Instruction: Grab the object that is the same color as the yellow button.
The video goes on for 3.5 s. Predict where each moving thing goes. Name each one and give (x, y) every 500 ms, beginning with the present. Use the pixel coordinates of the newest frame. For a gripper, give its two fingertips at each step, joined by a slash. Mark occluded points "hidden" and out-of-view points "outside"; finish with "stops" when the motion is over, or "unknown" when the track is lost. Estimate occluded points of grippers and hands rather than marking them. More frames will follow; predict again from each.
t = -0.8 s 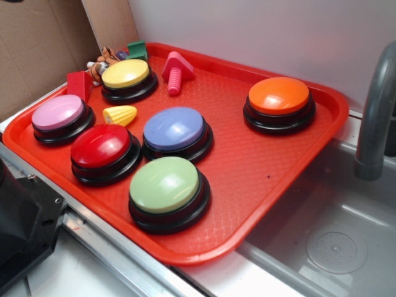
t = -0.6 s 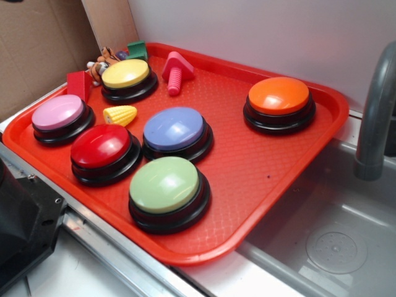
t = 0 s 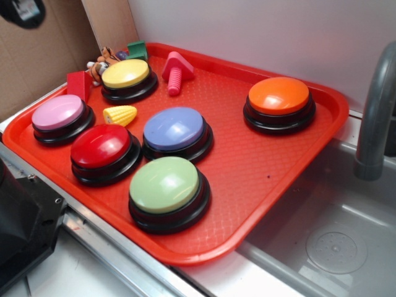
yellow toy corn: (119, 115) (119, 115) (119, 115) (119, 115) (119, 116) (114, 115) (108, 112) (103, 110)
robot's right gripper: (11, 14)/(39, 24) (56, 36)/(82, 50) (86, 64)/(110, 80) (108, 86)/(128, 105) (113, 102)/(131, 121) (115, 111)/(133, 130) (113, 116)/(127, 129) (106, 102)/(122, 113)

